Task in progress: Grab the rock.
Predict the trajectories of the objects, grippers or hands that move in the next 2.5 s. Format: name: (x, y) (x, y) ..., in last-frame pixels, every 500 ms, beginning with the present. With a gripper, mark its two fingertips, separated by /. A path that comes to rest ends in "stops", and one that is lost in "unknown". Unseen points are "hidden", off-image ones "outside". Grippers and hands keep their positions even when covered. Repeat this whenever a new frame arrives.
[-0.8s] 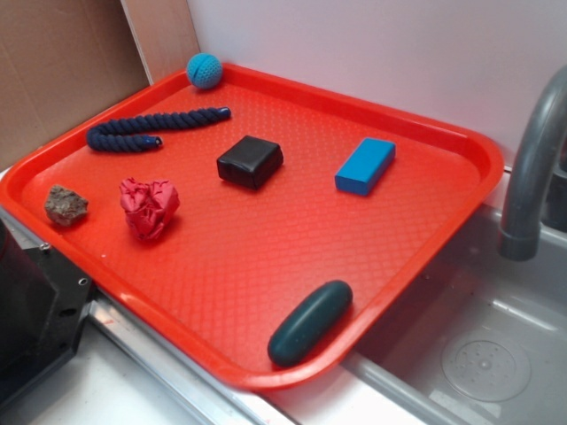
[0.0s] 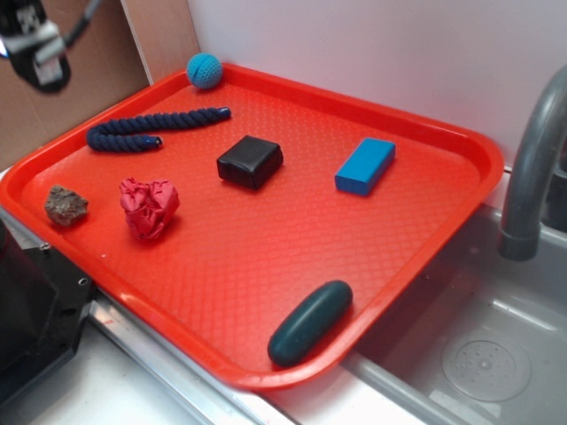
brown rock: (66, 205) (66, 205) (66, 205) (66, 207) (48, 143) (34, 28)
robot's right gripper: (25, 61)/(63, 86) (23, 150)/(57, 179) (57, 196)/(84, 227) (67, 202)/(90, 231) (45, 129)/(79, 148) outside/(81, 15)

